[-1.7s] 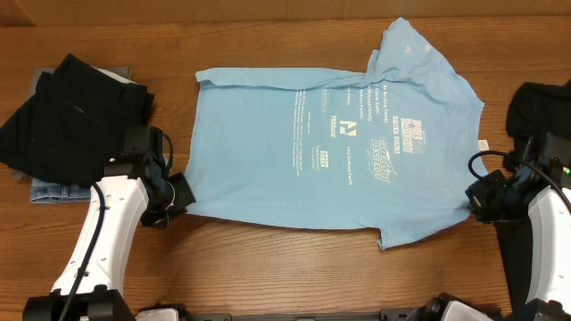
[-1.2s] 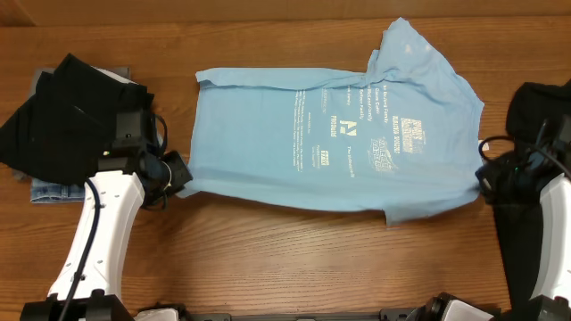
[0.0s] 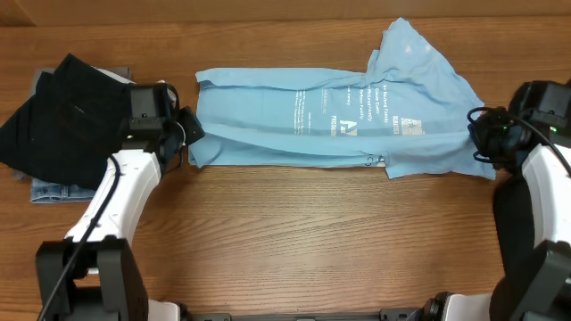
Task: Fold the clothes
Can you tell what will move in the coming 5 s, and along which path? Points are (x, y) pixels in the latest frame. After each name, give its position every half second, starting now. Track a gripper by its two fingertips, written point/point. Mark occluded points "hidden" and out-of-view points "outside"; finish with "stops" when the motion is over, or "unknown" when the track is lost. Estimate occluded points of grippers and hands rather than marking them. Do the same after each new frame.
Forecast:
light blue t-shirt: (353, 114) (353, 114) (353, 114) (353, 114) (353, 114) (353, 114) (353, 114) (351, 119) (353, 135) (354, 140) (354, 140)
robot's left gripper: (190, 125)/(190, 125) (193, 120)/(193, 120) (189, 117)/(190, 117) (169, 99)/(189, 91) (206, 138)/(206, 138) (219, 150)/(219, 150) (212, 152)/(212, 152) (210, 164)/(210, 164) (191, 198)/(191, 198) (184, 193)/(184, 193) (180, 166)/(184, 164)
robot's right gripper: (471, 134)/(471, 134) (457, 128)/(458, 129) (457, 109)/(468, 126) (469, 106)/(492, 130) (467, 126)/(467, 126) (432, 142)/(432, 142) (430, 157)/(430, 157) (427, 170)/(427, 170) (430, 193)/(430, 193) (437, 204)/(437, 204) (452, 193)/(452, 194)

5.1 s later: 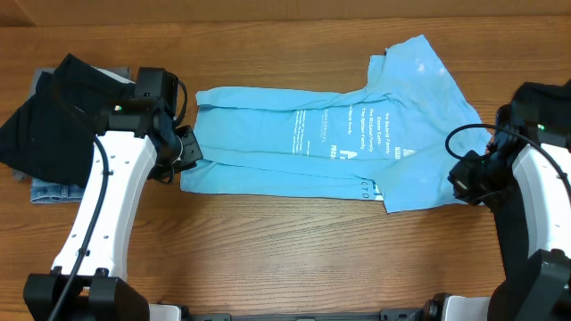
robot's left gripper: (178, 168)/(188, 164) (172, 175)/(201, 163) (165, 178)/(208, 161) stops
robot's right gripper: (454, 194)/(456, 196) (458, 188)/(468, 198) (449, 195)/(457, 202) (444, 193)/(455, 204) (448, 203)/(448, 203) (445, 174)/(446, 175) (446, 191)/(448, 194) (450, 185)/(461, 196) (455, 177)/(467, 188) (457, 177)/(466, 186) (458, 189)/(458, 189)

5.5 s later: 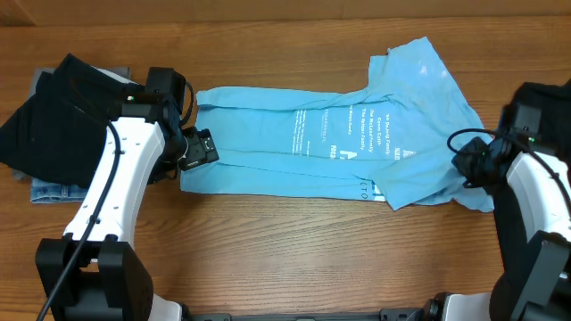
robot's right gripper: (461, 169)/(461, 169) (455, 141)/(455, 141) (438, 110)/(440, 113) (422, 100)/(423, 102) (422, 84)/(428, 90) (421, 125)/(428, 138) (402, 150)/(410, 159) (399, 153)/(402, 156) (394, 149)/(397, 154) (394, 152)/(398, 158) (398, 147)/(398, 147)

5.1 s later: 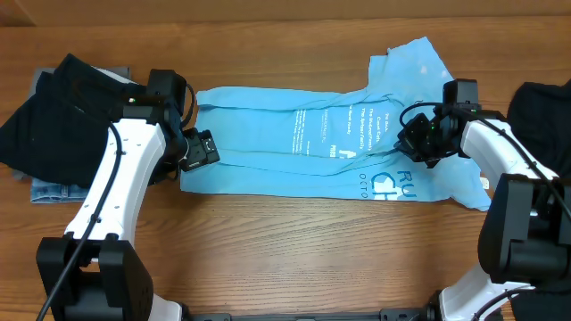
robot's left gripper: (166, 177)/(209, 161) (166, 177)/(209, 161) (166, 178)/(209, 161) (166, 174)/(209, 157) (173, 171)/(214, 154) (174, 173)/(215, 156) (185, 161)/(221, 153) (195, 156)/(196, 156) (182, 156)/(204, 160) (177, 141)/(210, 151) (183, 139)/(202, 156)
robot's right gripper: (398, 147)/(398, 147) (385, 118)/(385, 118) (356, 87)/(383, 106) (463, 139)/(466, 143) (475, 180)/(475, 180) (478, 201)/(478, 201) (479, 195)/(480, 197) (459, 169)/(485, 203) stops

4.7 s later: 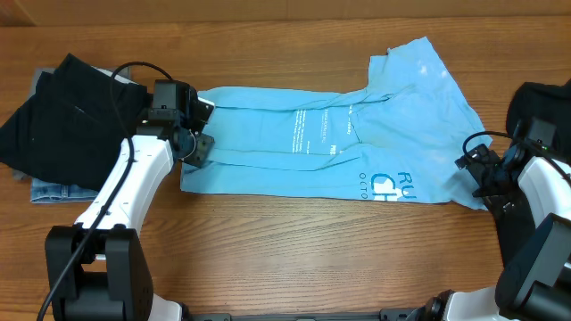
robot's left gripper: (184, 144)/(202, 151) (188, 143)/(201, 162) (188, 143)/(195, 157) (190, 141)/(190, 141) (187, 133)/(187, 133) (173, 120)/(182, 127) (167, 99)/(188, 108) (287, 126)/(288, 127) (326, 148)/(327, 149) (329, 147)/(332, 150) (328, 144)/(331, 145)

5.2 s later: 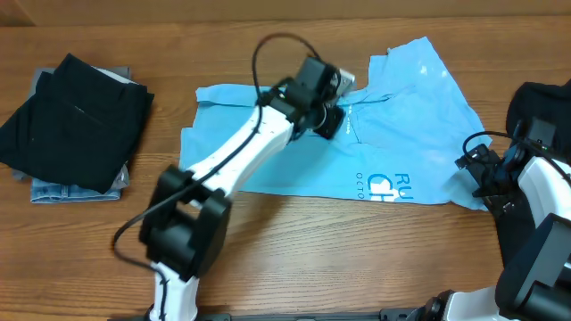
robot's left gripper: (330, 113)/(337, 117) (225, 107)/(258, 112) (189, 117)/(224, 96) (197, 119)/(219, 97) (196, 108)/(214, 88) (197, 106)/(214, 87) (207, 98)/(211, 93) (221, 98)/(221, 98) (219, 92)/(219, 92) (219, 107)/(221, 105) (219, 109)/(220, 108)
robot's right gripper: (459, 168)/(485, 202) (459, 168)/(485, 202) (459, 168)/(485, 202) (459, 168)/(485, 202) (459, 168)/(485, 202) (459, 168)/(485, 202) (459, 168)/(485, 202) (459, 168)/(485, 202) (459, 168)/(485, 202) (456, 163)/(481, 197) (467, 105)/(483, 117)

